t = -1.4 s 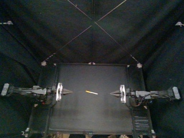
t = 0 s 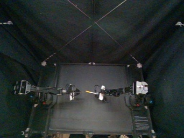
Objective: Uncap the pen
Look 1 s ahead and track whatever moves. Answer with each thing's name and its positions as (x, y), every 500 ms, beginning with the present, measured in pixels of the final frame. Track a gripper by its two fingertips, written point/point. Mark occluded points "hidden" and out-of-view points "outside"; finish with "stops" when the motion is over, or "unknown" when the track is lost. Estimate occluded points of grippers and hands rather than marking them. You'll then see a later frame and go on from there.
white pen with orange cap: (92, 92) (90, 92) (88, 92)
right gripper: (95, 96)/(97, 91) (94, 93)/(94, 91) (92, 93)/(92, 92)

